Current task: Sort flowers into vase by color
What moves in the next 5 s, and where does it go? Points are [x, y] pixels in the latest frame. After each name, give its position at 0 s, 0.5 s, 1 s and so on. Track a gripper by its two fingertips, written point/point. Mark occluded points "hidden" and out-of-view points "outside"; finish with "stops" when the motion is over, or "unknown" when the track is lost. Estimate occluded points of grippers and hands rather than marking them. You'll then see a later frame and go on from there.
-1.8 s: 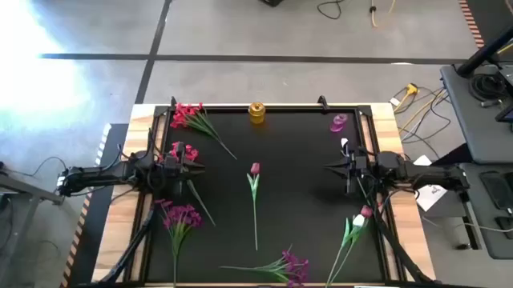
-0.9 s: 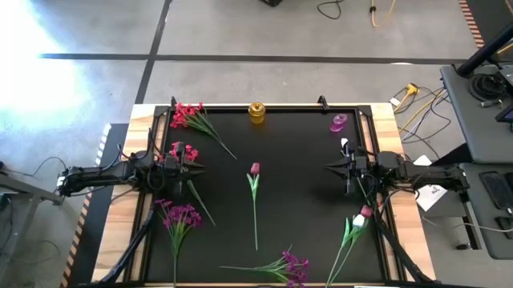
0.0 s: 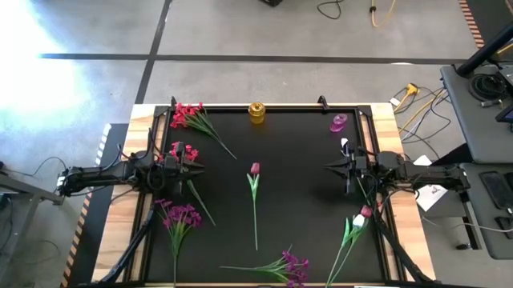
pink tulip: [254, 193] [254, 193] [254, 193] [254, 193] [254, 193] [254, 193] [254, 193] [254, 193] [252, 182] [245, 133] [238, 84]
right gripper: [324, 166]/[324, 168] [331, 154]/[331, 158] [315, 143]/[314, 146] [286, 157]/[285, 164] [256, 171]/[256, 182] [247, 179]/[256, 184] [250, 182]/[256, 183] [250, 181]/[254, 182] [249, 171]/[253, 172] [245, 126]/[245, 129] [240, 82]/[238, 85]

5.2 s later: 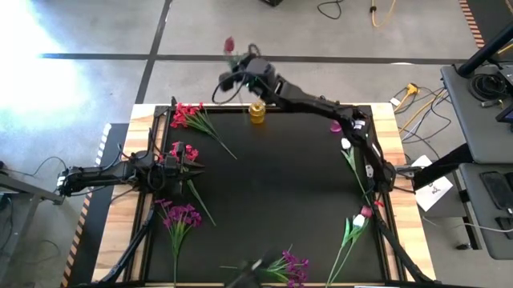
pink tulip: [236, 64] [238, 66] [240, 68] [243, 70] [251, 77] [257, 87] [256, 95] [254, 101] [252, 107] [253, 112] [254, 113]
left gripper: [205, 170]/[205, 166] [205, 169]/[205, 166] [205, 169]/[205, 166] [205, 169]/[205, 166] [206, 170]/[206, 166] [204, 171]/[204, 168] [196, 162]/[196, 159] [187, 149]/[187, 146] [178, 138]/[177, 135] [177, 140]/[176, 137] [183, 154]/[182, 151]
right gripper: [238, 64]/[235, 68] [240, 65]/[237, 69] [242, 67]/[239, 71] [244, 68]/[241, 72] [252, 74]/[249, 78] [258, 81]/[255, 85] [260, 86]/[255, 92] [259, 85]/[254, 97] [259, 86]/[253, 104] [270, 92]/[263, 112] [287, 118]/[282, 137]

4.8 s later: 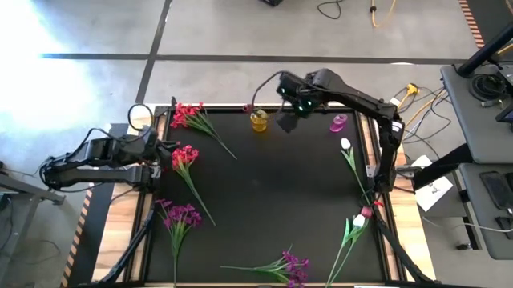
pink tulip: [356, 234] [356, 234] [356, 234] [350, 232] [341, 228] [342, 228] [343, 228] [326, 192] [300, 142] [283, 113] [269, 89]
white tulip: [347, 239] [347, 239] [347, 239] [335, 233] [317, 226] [315, 225] stops
left gripper: [180, 146]/[180, 142] [187, 167]/[187, 164] [188, 190]/[188, 186] [195, 186]/[197, 181] [204, 184]/[206, 178] [200, 186]/[202, 181] [197, 187]/[199, 183] [184, 182]/[186, 178] [172, 176]/[173, 172] [174, 170]/[175, 166] [179, 164]/[180, 160]
right gripper: [282, 100]/[275, 118] [295, 144]/[293, 164] [334, 222]/[346, 238] [333, 222]/[346, 235] [328, 220]/[343, 230] [336, 220]/[345, 226] [342, 219]/[346, 221] [325, 188]/[326, 192] [300, 138]/[299, 143] [284, 110]/[282, 115] [270, 88]/[268, 93]

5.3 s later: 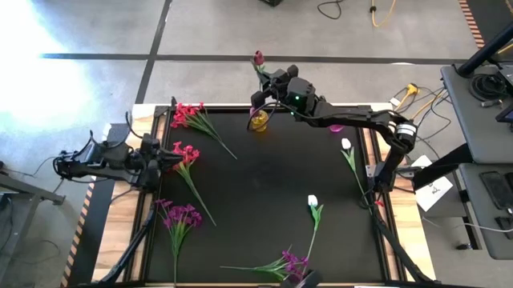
pink tulip: [261, 75] [259, 81] [261, 94] [265, 106] [270, 113] stops
purple flower bunch: [179, 228] [179, 228] [179, 228] [179, 228] [179, 228] [179, 228] [181, 227] [190, 221] [211, 184] [223, 142] [231, 110]
red flower bunch: [185, 169] [185, 169] [185, 169] [185, 169] [185, 169] [185, 169] [185, 169] [186, 168] [196, 162] stops
left gripper: [183, 160]/[184, 156] [180, 165]/[181, 162] [180, 171]/[180, 168] [173, 185]/[176, 180] [171, 205]/[181, 198] [171, 225]/[188, 216] [172, 237]/[189, 233] [184, 237]/[188, 236] [206, 202]/[209, 199] [219, 158]/[221, 154] [230, 123]/[231, 119]
right gripper: [262, 75]/[260, 80] [260, 81]/[259, 86] [261, 87]/[259, 93] [269, 82]/[256, 93] [270, 81]/[257, 98] [274, 71]/[260, 89] [284, 73]/[269, 93] [281, 93]/[267, 113] [279, 95]/[266, 114] [281, 88]/[268, 110] [296, 85]/[282, 107]

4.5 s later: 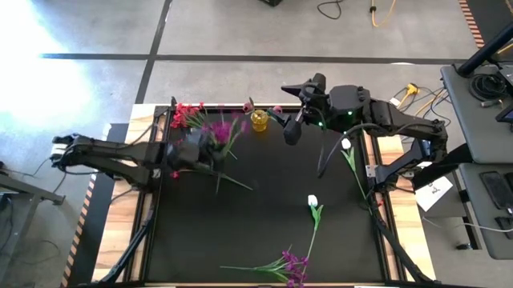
purple flower bunch: [223, 142] [231, 110] [239, 77] [246, 68] [249, 77] [251, 83] [250, 86] stops
left gripper: [219, 158]/[221, 154] [230, 123]/[231, 119] [242, 89]/[241, 84] [251, 76]/[250, 72] [253, 86]/[253, 80] [243, 109]/[243, 101] [223, 143]/[225, 131] [204, 176]/[208, 160] [197, 223]/[211, 208] [207, 258]/[226, 244] [238, 269]/[251, 255]
right gripper: [281, 88]/[268, 110] [296, 85]/[282, 107] [311, 82]/[297, 105] [317, 82]/[302, 104] [316, 82]/[302, 104] [315, 83]/[301, 105] [315, 86]/[301, 107] [314, 88]/[301, 109] [312, 98]/[296, 121] [310, 116]/[296, 141] [310, 144]/[303, 169]

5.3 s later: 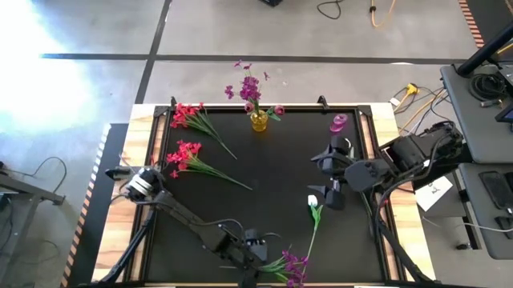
pink tulip: [252, 110] [252, 110] [252, 110] [252, 110] hidden hidden hidden [252, 110] [251, 106] [247, 98] [245, 98]
pink tulip: [273, 113] [273, 113] [273, 113] [273, 113] [273, 113] [273, 113] [273, 113] [273, 113] [273, 111] [271, 106] [271, 102]
purple flower bunch: [250, 90] [250, 90] [250, 90] [250, 90] [250, 90] [250, 90] [250, 90] [250, 90] [248, 86] [243, 78] [243, 78]
purple flower bunch: [281, 268] [281, 267] [273, 206] [260, 141] [256, 130] [259, 125] [282, 105] [299, 80] [286, 71] [279, 70] [294, 58]
yellow glass vase: [259, 121] [259, 121] [259, 121] [259, 121] [259, 121] [259, 121] [259, 121] [259, 121] [257, 118] [253, 112] [253, 112]
left gripper: [256, 276]/[265, 262] [265, 270]/[268, 265] [256, 210]/[258, 205] [248, 157]/[247, 152] [251, 150]/[249, 145] [253, 154]/[250, 145] [242, 166]/[240, 154] [229, 180]/[229, 169] [220, 188]/[222, 178] [205, 192]/[210, 182] [200, 190]/[206, 180]
right gripper: [310, 160]/[307, 186] [323, 151]/[318, 178] [330, 158]/[328, 183] [289, 159]/[287, 179] [259, 137]/[254, 153] [262, 135]/[259, 144] [283, 119]/[281, 123] [296, 94]/[294, 98] [283, 83]/[281, 87] [279, 82]/[276, 86] [290, 68]/[288, 72]

